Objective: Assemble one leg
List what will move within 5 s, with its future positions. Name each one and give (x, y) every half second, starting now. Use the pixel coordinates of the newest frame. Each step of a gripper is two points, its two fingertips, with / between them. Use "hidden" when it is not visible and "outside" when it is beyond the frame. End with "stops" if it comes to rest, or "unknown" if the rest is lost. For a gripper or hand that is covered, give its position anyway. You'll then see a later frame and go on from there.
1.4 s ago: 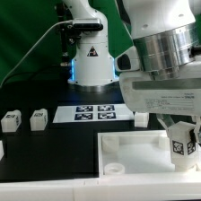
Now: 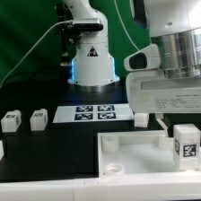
gripper: (176, 137)/outside (172, 144)/outside (176, 146)/outside (180, 145)/(199, 141) (174, 145)/(194, 145) (175, 142)/(189, 146) (181, 141)/(187, 147) (172, 135)/(199, 143) (169, 138)/outside (177, 139)/outside (182, 137)/outside

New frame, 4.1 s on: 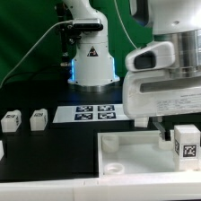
white table leg with markers: (187, 148) (190, 147) (189, 147) (187, 148) (187, 149) (187, 148) (187, 148) (187, 148) (187, 148) (186, 148) (182, 148)
gripper: (170, 139)/outside (180, 138)/outside (182, 137)/outside (180, 137)/(199, 140) (188, 136)/(197, 142) (192, 136)/(194, 143) (190, 131)/(199, 146) (178, 131)/outside (175, 137)/outside (178, 140)/outside (171, 140)/(191, 141)

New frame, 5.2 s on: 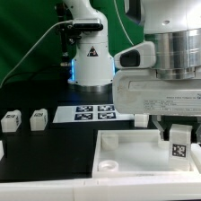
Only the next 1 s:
gripper: (171, 140)/(191, 141) (170, 128)/(194, 129) (161, 127)/outside

